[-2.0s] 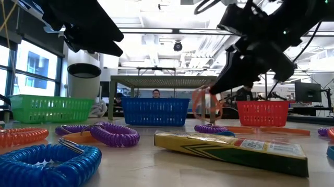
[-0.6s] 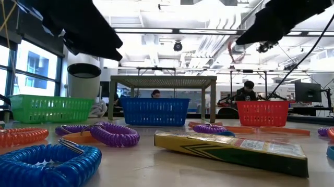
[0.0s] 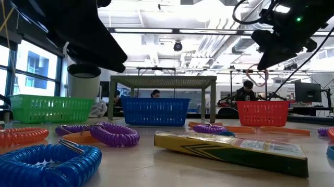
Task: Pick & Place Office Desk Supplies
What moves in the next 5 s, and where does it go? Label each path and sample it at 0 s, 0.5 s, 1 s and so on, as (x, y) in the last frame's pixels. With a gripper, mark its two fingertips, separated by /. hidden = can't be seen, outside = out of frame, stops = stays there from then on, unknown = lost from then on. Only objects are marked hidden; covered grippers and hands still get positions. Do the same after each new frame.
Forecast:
orange coil keychain: (257, 75) (260, 85) (261, 95) (260, 104) hidden hidden hidden hidden hidden hidden hidden
robot's left gripper: (124, 69)/(126, 60) (123, 71)/(124, 61) (124, 70)/(124, 60) (123, 70)/(124, 60) (123, 70)/(124, 60) (123, 70)/(124, 60) (123, 70)/(124, 60) (122, 73)/(121, 61) (123, 71)/(119, 59) (124, 70)/(121, 58) (103, 64)/(88, 50)
robot's right gripper: (258, 68)/(258, 68) (258, 78)/(258, 78) (257, 88)/(257, 88) (259, 93)/(259, 93) (254, 94)/(263, 90) (249, 75)/(259, 72) (246, 25)/(254, 27) (250, 13)/(257, 19) (249, 15)/(257, 21) (250, 18)/(257, 24) (251, 29)/(257, 33)

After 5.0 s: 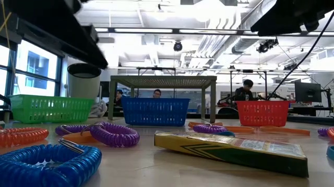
robot's left gripper: (103, 64)/(88, 50) (49, 60)/(8, 31) (54, 67)/(5, 41) (59, 65)/(0, 32) (30, 77)/outside outside outside outside outside outside (42, 95)/(29, 89)
robot's right gripper: (251, 29)/(257, 33) (254, 36)/(258, 39) (252, 32)/(256, 36) stops

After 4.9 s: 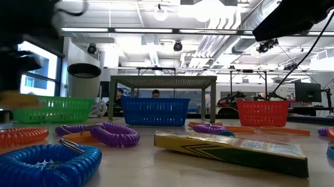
yellow and green crayon box: (10, 100) (67, 64) (127, 51) (152, 72) (155, 86) (154, 88) hidden hidden hidden hidden hidden
robot's left gripper: (21, 104)/(3, 99) (95, 65)/(87, 54) (141, 56)/(139, 52) (158, 78)/(159, 76) (159, 88)/(160, 88) (157, 89)/(159, 89) (158, 89)/(159, 89) (154, 70)/(154, 67) (105, 81)/(100, 77) (67, 75)/(46, 67) (46, 90)/(18, 85)
robot's right gripper: (253, 34)/(256, 38) (253, 33)/(255, 38) (253, 33)/(255, 38) (254, 35)/(256, 40) (254, 34)/(256, 39) (254, 34)/(256, 39) (254, 34)/(256, 39) (254, 34)/(256, 39) (251, 46)/(254, 50) (243, 40)/(246, 46) (237, 28)/(241, 36)

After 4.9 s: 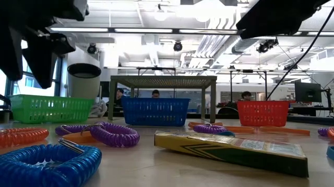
purple coil keychain: (76, 130) (76, 130) (76, 130) (76, 130) (76, 130) (76, 130) (74, 130) (72, 129) (72, 128) (82, 118) (107, 96)
robot's left gripper: (47, 88)/(20, 81) (50, 88)/(22, 81) (59, 81)/(34, 68) (74, 82)/(69, 70) (82, 107)/(85, 103) (84, 118)/(77, 120) (75, 141)/(64, 150) (65, 146)/(64, 147) (70, 134)/(69, 135) (91, 112)/(91, 112) (109, 95)/(109, 95)

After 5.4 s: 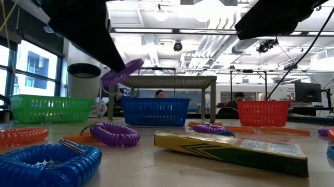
purple coil keychain: (122, 73) (118, 72) (110, 77) (102, 97) (96, 116) (97, 126) stops
robot's left gripper: (123, 71)/(123, 71) (122, 70)/(122, 70) (114, 76)/(114, 76) (103, 93)/(102, 93) (96, 115)/(96, 115) (98, 111)/(96, 113) (89, 68)/(90, 63) (57, 67)/(61, 67) (54, 67)/(58, 69) (50, 72)/(55, 75) (52, 83)/(61, 87)
robot's right gripper: (236, 29)/(239, 37) (236, 29)/(239, 37) (236, 29)/(239, 37) (236, 30)/(239, 38) (236, 30)/(239, 38) (236, 30)/(239, 38) (236, 30)/(239, 38) (236, 30)/(239, 38) (236, 30)/(239, 38) (237, 32)/(239, 40) (236, 43)/(238, 48)

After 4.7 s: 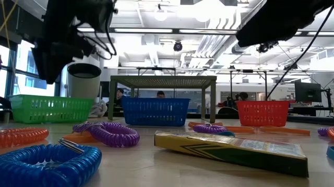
robot's left gripper: (42, 78)/(49, 84) (53, 88)/(62, 92) (43, 105)/(54, 108) (52, 108)/(65, 110) (39, 114)/(53, 117) (37, 115)/(51, 117) (34, 118)/(49, 121) (35, 118)/(50, 121) (37, 119)/(48, 120) stops

